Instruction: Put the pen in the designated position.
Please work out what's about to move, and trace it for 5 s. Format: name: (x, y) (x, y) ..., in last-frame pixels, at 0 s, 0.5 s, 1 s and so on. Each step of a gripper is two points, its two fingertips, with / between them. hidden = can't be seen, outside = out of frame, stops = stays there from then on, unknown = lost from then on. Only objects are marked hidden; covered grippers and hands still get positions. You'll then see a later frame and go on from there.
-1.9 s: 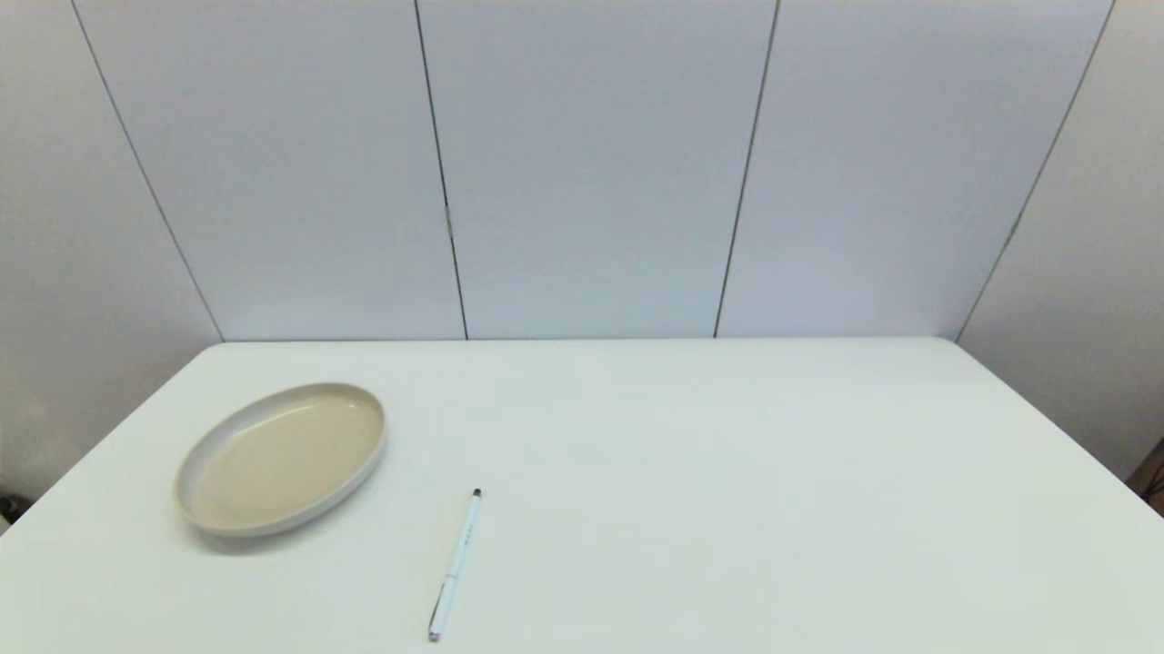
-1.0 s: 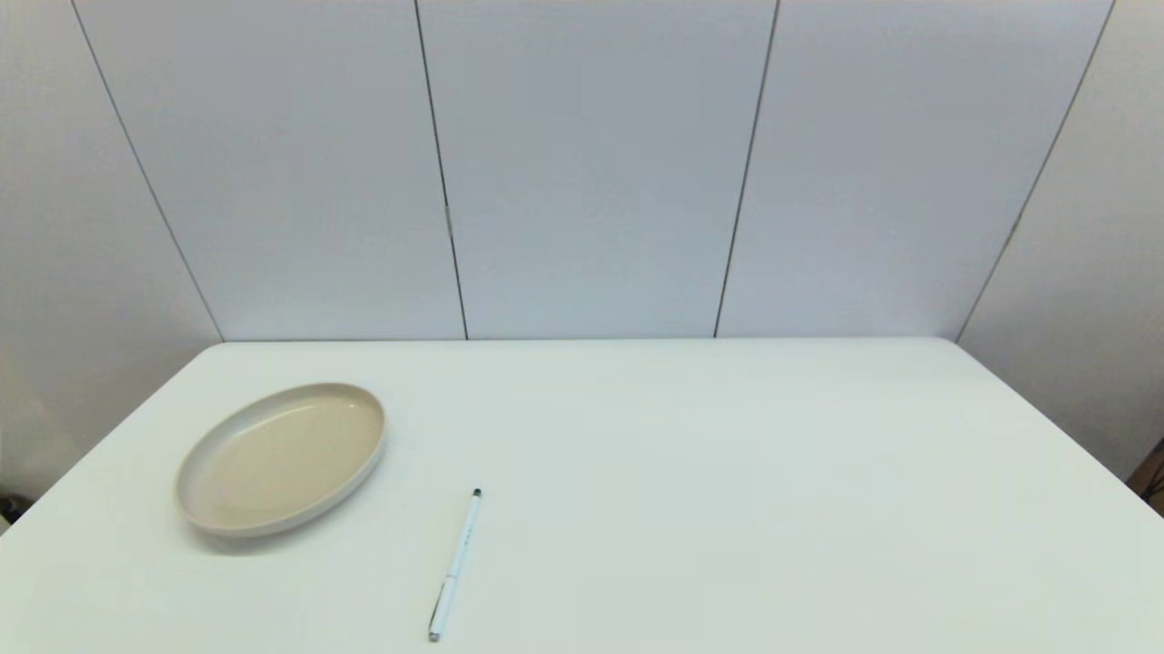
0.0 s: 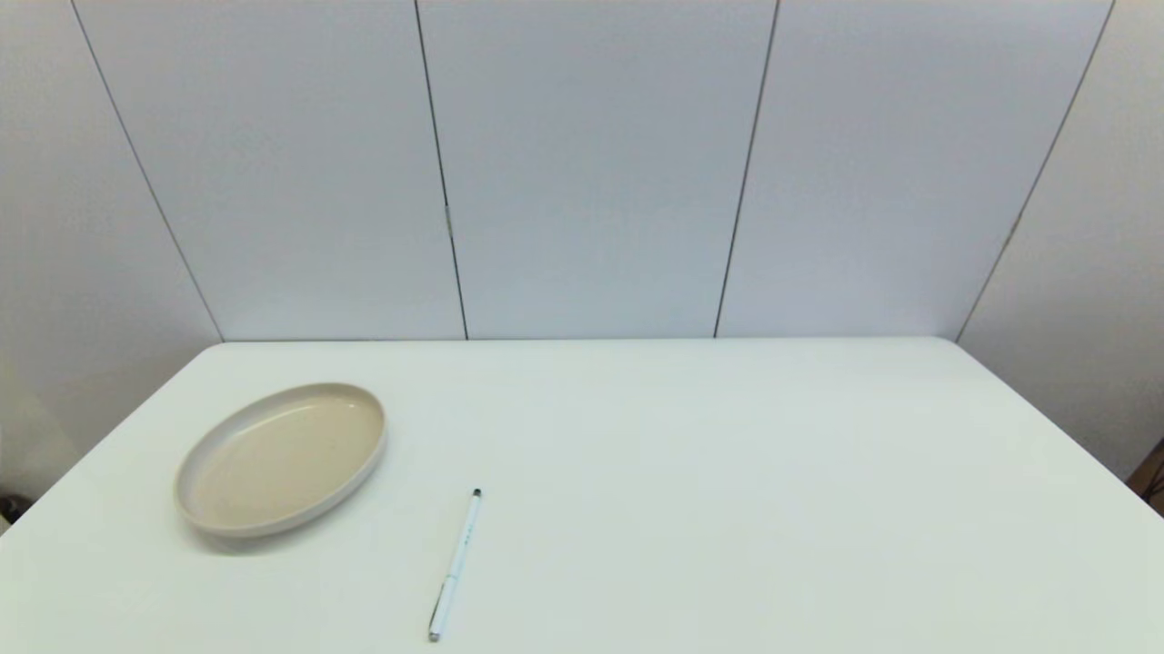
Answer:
robot's left gripper: outside outside outside outside/(42, 586) outside/(72, 459) (95, 391)/(205, 456) (217, 388)/(318, 457) (270, 425)/(383, 470) (345, 453)/(461, 475) (374, 489)/(484, 505) (404, 509)/(509, 528)

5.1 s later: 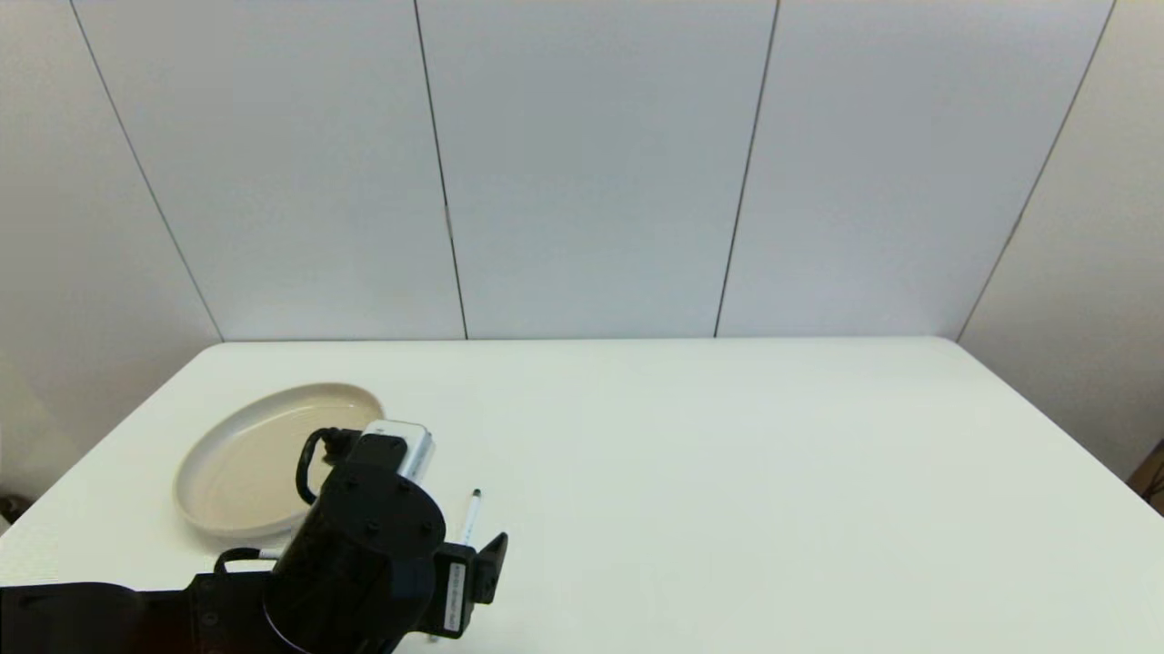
white pen: (455, 563) (455, 563) (455, 563) (455, 563) (455, 563) (455, 563) (457, 563) (462, 563) (463, 561) (454, 547) (411, 502)
robot's left gripper: (401, 519)/(505, 540) (404, 530)/(506, 552) (412, 539)/(512, 562) (419, 540)/(517, 562) (424, 544)/(520, 566) (424, 548)/(520, 569) (435, 552)/(508, 568) (466, 561)/(474, 563) (467, 561)/(471, 562) (464, 538)/(468, 539) (419, 493)/(424, 493)

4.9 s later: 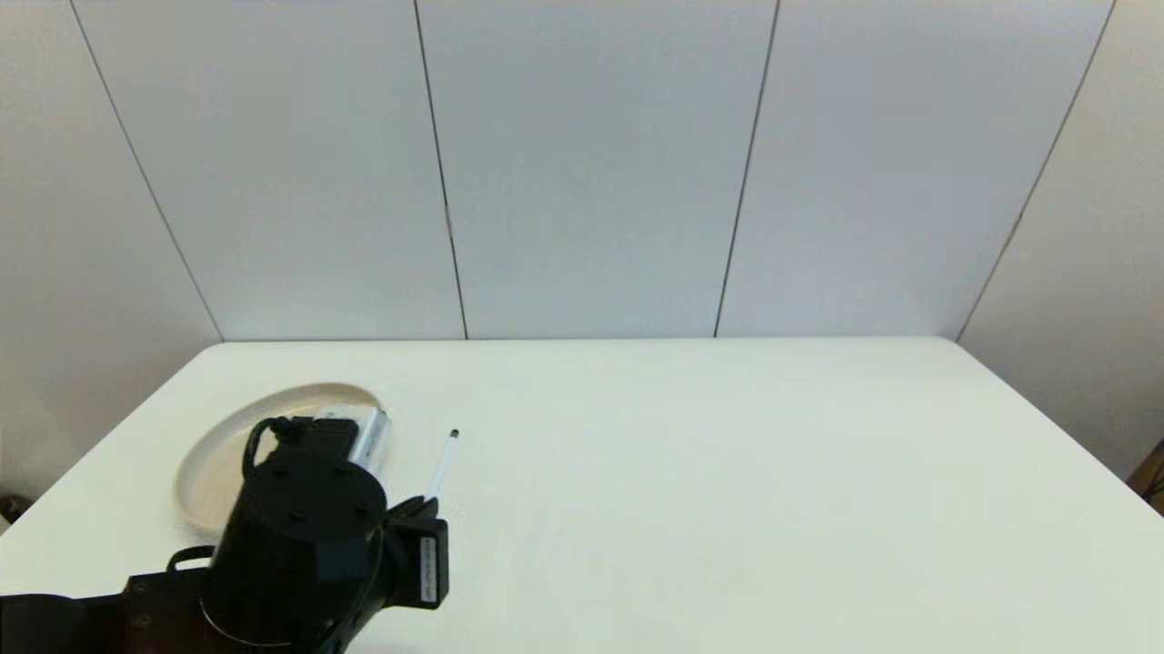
white pen: (426, 511) (318, 449) (176, 403) (89, 354) (35, 282) (49, 237) (76, 261) (93, 320) (119, 374) (140, 426) (111, 444)
robot's left gripper: (428, 500)/(433, 501) (321, 434)/(325, 434) (181, 393)/(187, 392) (84, 347)/(91, 346) (36, 274)/(43, 274) (57, 212)/(63, 213) (91, 260)/(96, 261) (111, 323)/(115, 324) (137, 370)/(141, 371) (150, 423)/(154, 423) (118, 440)/(122, 441)

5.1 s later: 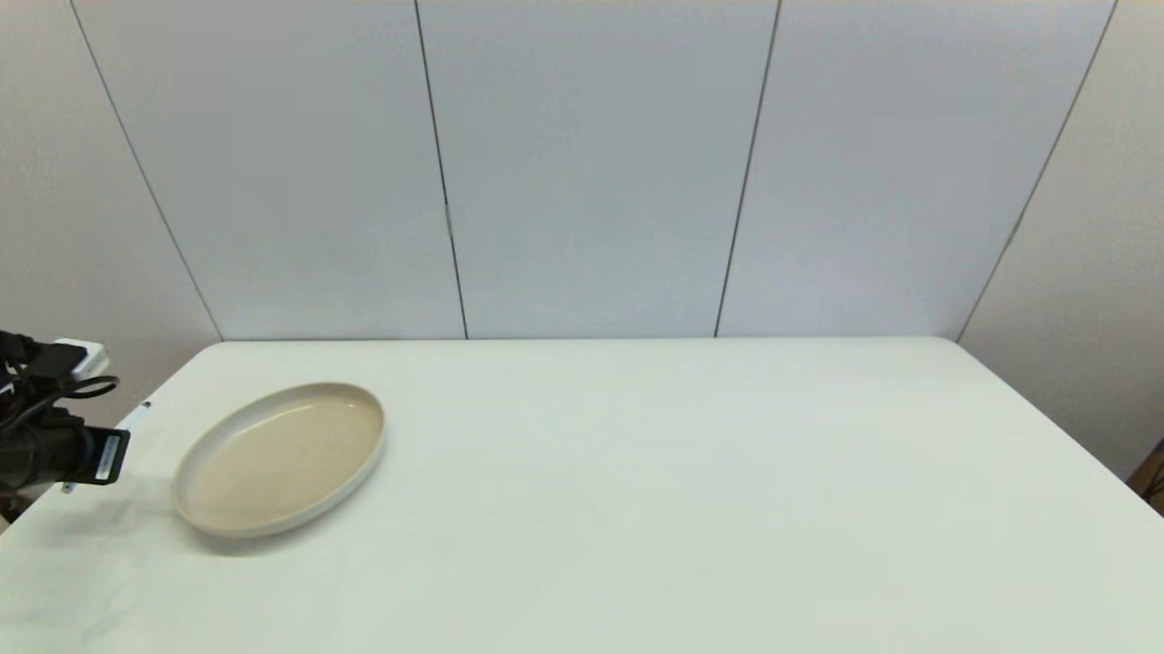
white pen: (107, 447) (118, 455) (128, 463) (137, 473) stops
robot's left gripper: (118, 441)/(122, 442) (136, 457)/(140, 457) (142, 458)/(146, 458) (146, 470)/(150, 470) (149, 473)/(153, 474) (133, 472)/(174, 475) (116, 462)/(182, 467) (96, 439)/(178, 444) (46, 390)/(146, 391) outside/(101, 291) (5, 219)/(143, 228)

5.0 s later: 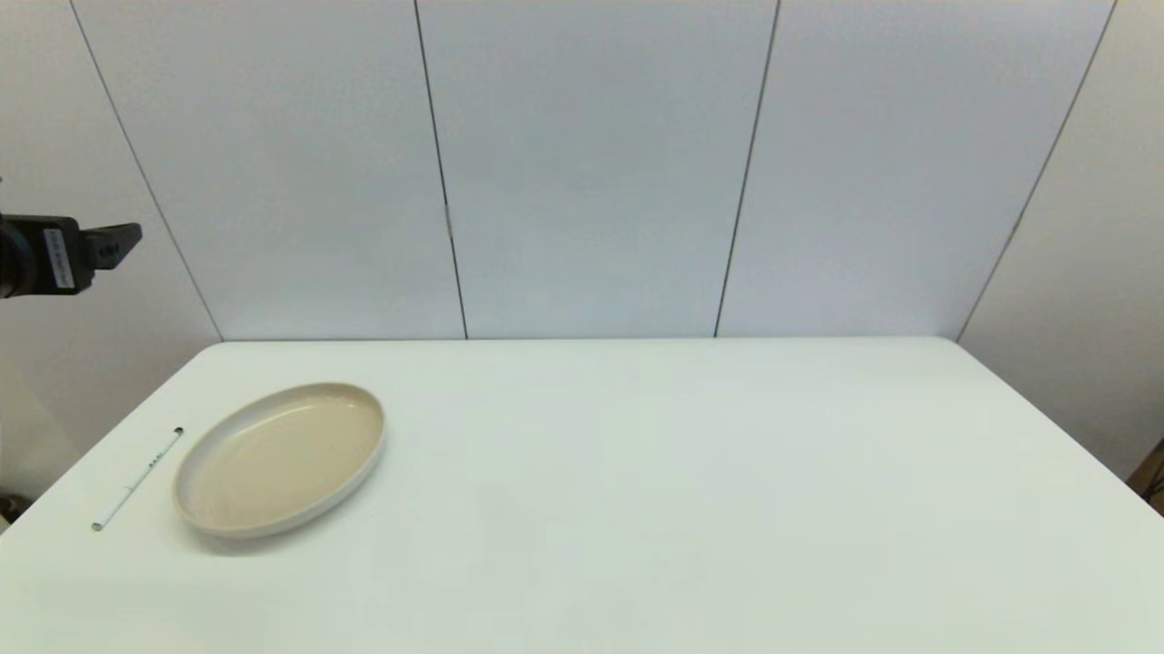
robot's left gripper: (5, 219)/(143, 228) (26, 207)/(175, 229) outside/(128, 280) outside/(81, 395) outside/(56, 508) outside/(72, 612) outside outside outside stops

